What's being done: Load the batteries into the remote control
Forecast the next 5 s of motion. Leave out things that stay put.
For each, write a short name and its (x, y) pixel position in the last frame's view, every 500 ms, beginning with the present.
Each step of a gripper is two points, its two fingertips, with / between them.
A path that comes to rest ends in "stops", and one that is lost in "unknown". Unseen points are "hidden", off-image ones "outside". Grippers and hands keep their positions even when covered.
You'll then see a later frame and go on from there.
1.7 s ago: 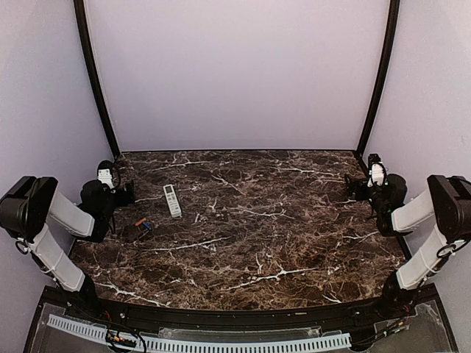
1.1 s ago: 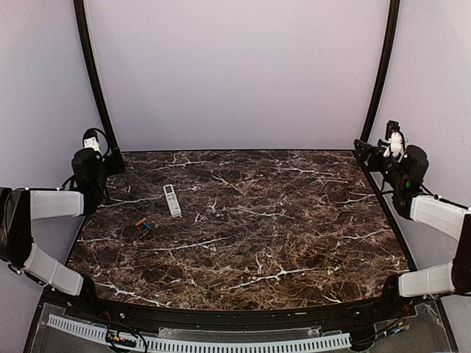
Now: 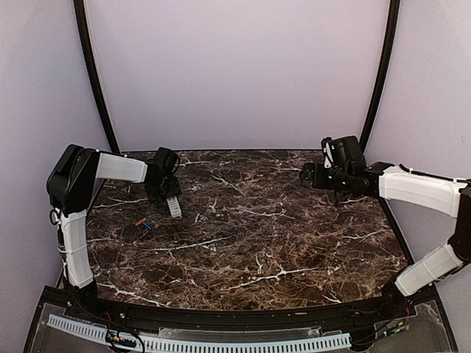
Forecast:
white remote control: (172, 201) (187, 181) (202, 161) (216, 143) (227, 139) (228, 141) (219, 137) (210, 137) (206, 138) (205, 129) (206, 129)
white battery cover: hidden hidden hidden hidden hidden (235, 154) (229, 151) (223, 153) (223, 155) (227, 146) (229, 146)
robot's left gripper: (158, 198)/(176, 192) (168, 197)/(175, 194) (204, 123)/(208, 125) (217, 125)/(216, 133) (218, 125)/(218, 136) (196, 117)/(209, 134) (209, 132)/(223, 139) (215, 129)/(219, 130) (206, 131)/(209, 131) (207, 122)/(209, 122) (208, 123)/(209, 123)
robot's right gripper: (301, 174)/(327, 177) (297, 170)/(323, 171) (245, 159)/(257, 141) (207, 179)/(211, 155) (206, 182)/(206, 172) (241, 159)/(248, 147) (230, 162)/(237, 151) (219, 161)/(228, 150) (225, 177)/(248, 138) (207, 158)/(224, 134) (211, 147)/(222, 132)

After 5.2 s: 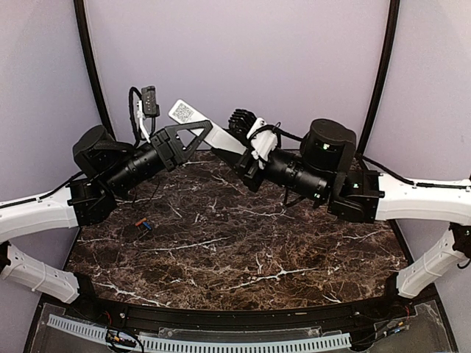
white remote control: (207, 130) (219, 162) (232, 194) (228, 199) (227, 195) (227, 192) (230, 197) (229, 204) (229, 201) (224, 186) (219, 183)
white battery cover: (230, 146) (242, 170) (254, 194) (250, 199) (248, 195) (249, 192) (251, 194) (253, 199) (253, 197) (245, 179) (239, 175)
robot's left gripper: (208, 125)/(210, 124) (178, 120)/(199, 144) (208, 178)/(211, 211) (217, 188)/(218, 197) (215, 185)/(216, 191) (215, 183)/(217, 189) (215, 167)/(224, 204) (208, 178)/(213, 218) (218, 197)/(220, 213) (211, 182)/(216, 197) (209, 177)/(214, 192)
robot's right gripper: (214, 147)/(224, 132) (251, 168)/(256, 156) (245, 203)/(248, 193) (237, 206)/(239, 196) (243, 206)/(251, 179) (240, 201)/(243, 189) (243, 205)/(244, 194) (249, 213)/(247, 198) (247, 210)/(246, 194) (246, 170)/(263, 153) (225, 177)/(241, 174)

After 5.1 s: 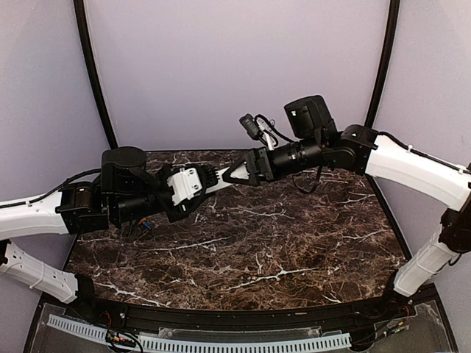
white remote control: (219, 182) (218, 184) (214, 189) (213, 188) (213, 189) (212, 189) (208, 196) (203, 201) (200, 201) (215, 228) (235, 261)
white battery cover: (238, 174) (240, 176) (245, 178) (244, 178) (244, 179) (242, 179) (252, 167) (276, 184) (274, 226) (277, 227) (285, 227)
robot's left gripper: (209, 177)/(214, 192) (206, 178)/(211, 194) (203, 186)/(207, 201) (202, 185)/(206, 200) (203, 186)/(207, 201) (202, 186)/(206, 201) (198, 193)/(202, 207) (191, 201)/(195, 214) (190, 200)/(194, 213) (188, 205)/(192, 219) (227, 260)/(227, 270)
robot's right gripper: (224, 178)/(239, 176) (224, 179)/(226, 179) (236, 180)/(241, 179) (239, 183)/(244, 183) (246, 176)/(252, 176) (249, 176)/(249, 176) (253, 158)/(253, 158) (288, 205)/(288, 205) (279, 237)/(287, 224) (271, 206)/(292, 187) (275, 198)/(299, 185)

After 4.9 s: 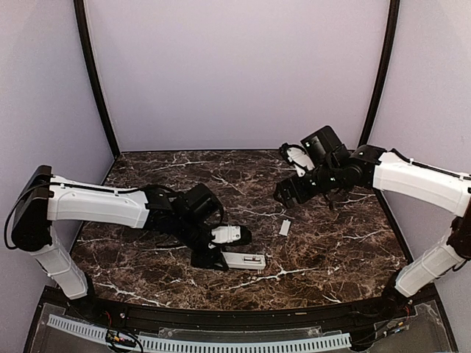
white remote control: (235, 260) (235, 274) stops
robot's left gripper: (227, 258)/(227, 269) (227, 269)/(225, 283) (224, 261)/(222, 287) (204, 200)/(218, 217) (149, 209)/(167, 208) (130, 216)/(140, 213) (135, 198)/(147, 204) (146, 207)/(153, 220) (151, 209)/(150, 225) (151, 221)/(147, 235) (150, 224)/(148, 232)
robot's right gripper: (275, 196)/(299, 183) (268, 204)/(290, 193) (264, 203)/(287, 192) (255, 193)/(277, 183) (244, 188)/(263, 177) (242, 187)/(259, 176) (243, 185)/(259, 170) (246, 189)/(261, 174) stops

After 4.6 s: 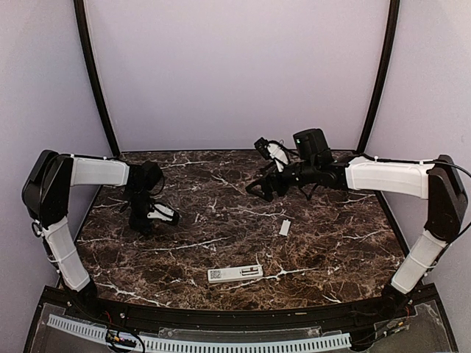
blue battery: hidden hidden hidden hidden (191, 181) (211, 153) (215, 159) (214, 163) (214, 160) stops
robot's left gripper: (150, 222)/(147, 235) (151, 224)/(149, 231) (152, 226)/(151, 229) (160, 226)/(160, 228) (196, 173)/(197, 175) (213, 142)/(213, 143) (217, 149)/(217, 150) (216, 156)/(216, 157) (211, 158)/(213, 166) (212, 154)/(214, 159) (218, 158)/(218, 160)
robot's right gripper: (247, 190)/(261, 173) (248, 191)/(261, 174) (248, 192)/(262, 174) (249, 190)/(263, 173) (256, 169)/(266, 158) (230, 175)/(234, 163) (213, 170)/(215, 163) (211, 169)/(211, 169) stops

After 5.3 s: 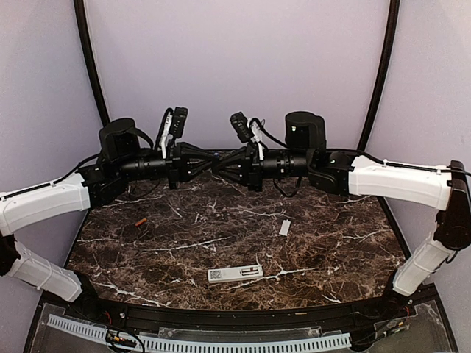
blue battery: (216, 158) (219, 172) (230, 208) (253, 259) (249, 266) (247, 269) stops
robot's left gripper: (218, 159)/(218, 161) (219, 162)/(220, 163) (233, 206)/(233, 207) (262, 257)/(262, 259) (258, 262)/(258, 264) (255, 267)/(255, 269) stops
robot's right gripper: (213, 171)/(213, 169) (218, 189)/(220, 169) (260, 183)/(269, 173) (280, 199)/(294, 193) (278, 203)/(290, 197) (275, 206)/(287, 201) (273, 210)/(286, 204) stops

